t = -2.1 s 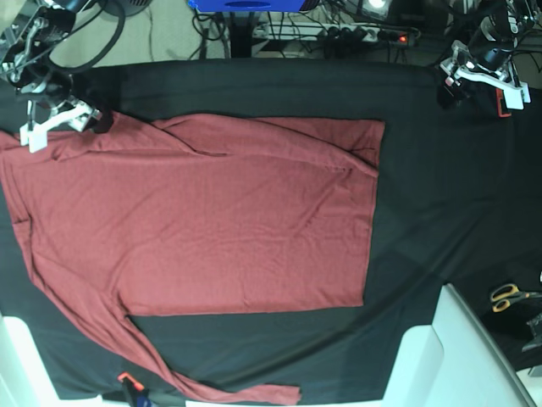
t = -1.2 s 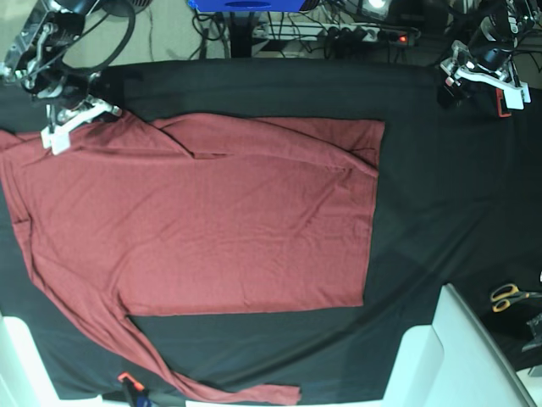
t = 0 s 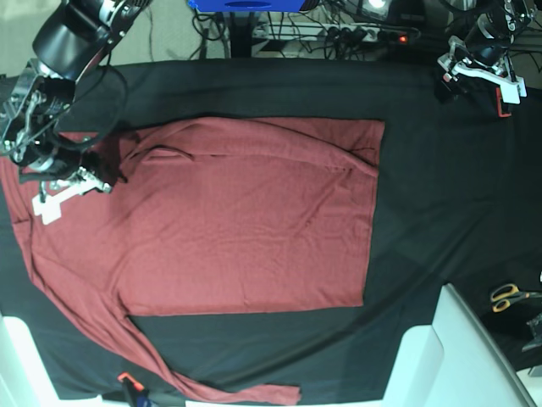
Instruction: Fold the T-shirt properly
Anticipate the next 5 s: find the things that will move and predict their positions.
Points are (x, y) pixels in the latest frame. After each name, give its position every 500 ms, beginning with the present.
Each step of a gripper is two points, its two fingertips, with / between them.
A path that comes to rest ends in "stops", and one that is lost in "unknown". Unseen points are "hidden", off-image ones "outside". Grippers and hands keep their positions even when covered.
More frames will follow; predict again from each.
robot's left gripper: (464, 86)/(445, 100) (464, 86)/(445, 100) (464, 86)/(445, 100) (464, 86)/(445, 100) (464, 86)/(445, 100) (464, 89)/(445, 103) (464, 93)/(445, 107) (464, 92)/(445, 106) (464, 92)/(446, 106) (464, 94)/(445, 107) (462, 99)/(443, 112)
robot's right gripper: (106, 191)/(105, 190) (103, 206)/(102, 205) (97, 216)/(96, 216) (103, 215)/(102, 214) (99, 236)/(77, 215) (25, 142)/(17, 128) (8, 150)/(7, 149) (11, 163)/(11, 163) (10, 185)/(9, 185) outside (1, 155)/(2, 128)

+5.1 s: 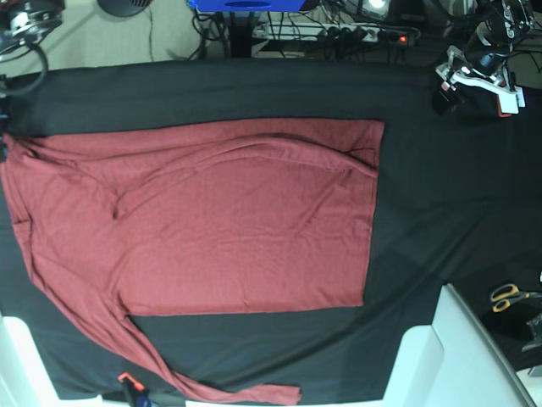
red long-sleeved T-shirt: (186, 231) (186, 231) (186, 231) (186, 231) (186, 231) (186, 231) (186, 231) (192, 226) (191, 214) (191, 200) (190, 192)
robot's left gripper: (462, 99)/(443, 111) (462, 98)/(443, 111) (459, 96)/(440, 108) (445, 103)/(426, 116) (399, 122)/(373, 136) (386, 132)/(372, 142) (375, 135)/(374, 136) (393, 130)/(392, 131) (389, 111)/(388, 111) (396, 104)/(395, 105) (396, 98)/(394, 98)
robot's right gripper: outside outside (4, 158)/(5, 142) (10, 150)/(11, 149) (10, 150)/(10, 149) (10, 150)/(10, 148) (10, 149)/(10, 148) (1, 153)/(1, 152) outside outside outside

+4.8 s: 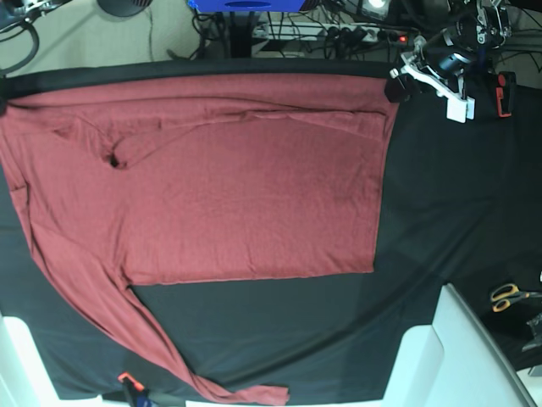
robot's left gripper: (396, 99)/(395, 99) (393, 87)/(392, 87) (393, 87)/(392, 88) (393, 88)/(392, 88) (393, 87)/(392, 87) (405, 86)/(388, 89) (470, 82)/(449, 90) (489, 100)/(468, 108) (489, 98)/(467, 106) stops
robot's right gripper: outside outside outside outside outside outside outside (16, 263)/(1, 251) (32, 233)/(14, 223) (28, 228)/(27, 227) (24, 228)/(23, 227)

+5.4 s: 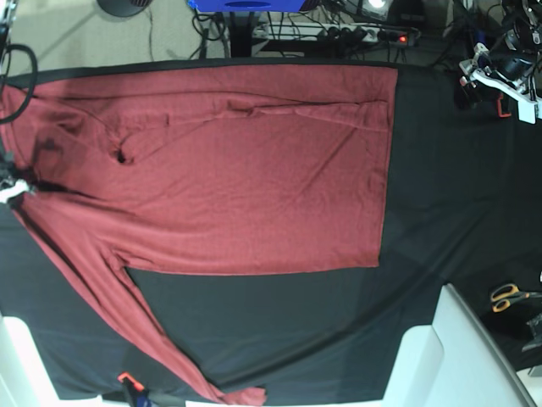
robot's left gripper: (485, 99)/(464, 107) (485, 99)/(463, 106) (485, 99)/(464, 107) (485, 99)/(463, 106) (485, 104)/(464, 111) (487, 114)/(465, 122) (474, 148)/(454, 159) (419, 185)/(399, 197) (376, 204)/(359, 215) (374, 193)/(373, 193) (374, 167)/(373, 167)
robot's right gripper: (16, 212)/(16, 212) (35, 183)/(30, 181) (36, 237)/(18, 232) (56, 233)/(36, 225) (55, 228)/(41, 222) (51, 228)/(50, 228) (38, 244)/(38, 244) stops

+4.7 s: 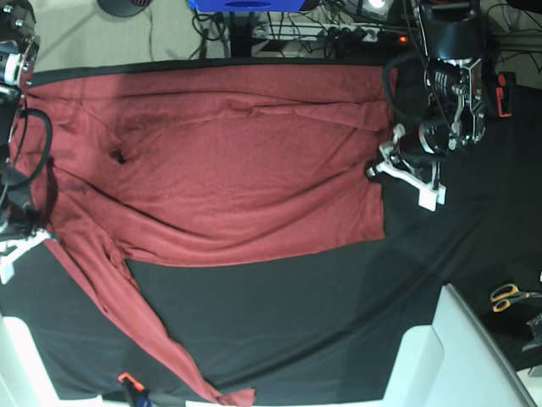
red long-sleeved T-shirt: (192, 176) (190, 172) (190, 171) (190, 171) (190, 171) (190, 172) (192, 177) (193, 181) (191, 182) (187, 176) (183, 166)
robot's left gripper: (374, 178)/(373, 179) (378, 169)/(377, 169) (415, 178)/(386, 188) (411, 202)/(387, 219) (388, 214)/(364, 230) (373, 218)/(372, 219) (379, 262)/(378, 262) (383, 298)/(382, 299) (382, 284)/(380, 285) (377, 242)/(376, 243) (379, 217)/(377, 217)
robot's right gripper: (39, 244)/(39, 244) (39, 244)/(39, 244) (40, 244)/(39, 243) (39, 244)/(39, 243) (39, 244)/(38, 244) (39, 244)/(38, 244) (34, 264)/(34, 264) (30, 277)/(29, 277) (31, 273)/(31, 273) (31, 248)/(30, 248) (21, 227)/(20, 227)

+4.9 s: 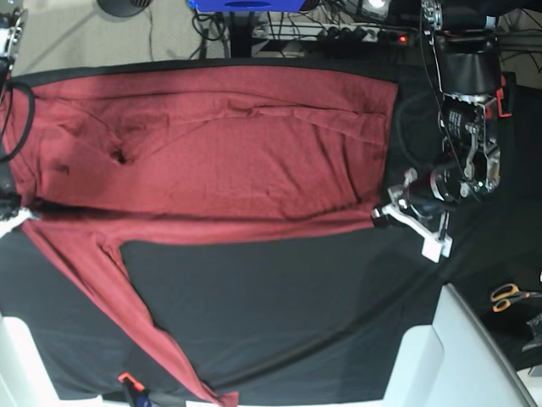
red long-sleeved T-shirt: (183, 167) (181, 163) (180, 154) (178, 152) stops
robot's left gripper: (380, 224)/(379, 225) (378, 205)/(377, 205) (377, 200)/(376, 200) (376, 180)/(374, 180) (373, 169)/(371, 169) stops
robot's right gripper: (19, 232)/(18, 232) (21, 220)/(21, 220) (7, 209)/(6, 209) (11, 187)/(11, 187) (3, 171)/(3, 171) (11, 168)/(10, 168) (23, 189)/(3, 183) (36, 188)/(16, 183) (31, 186)/(24, 183) (27, 185)/(27, 185) (21, 182)/(21, 182)

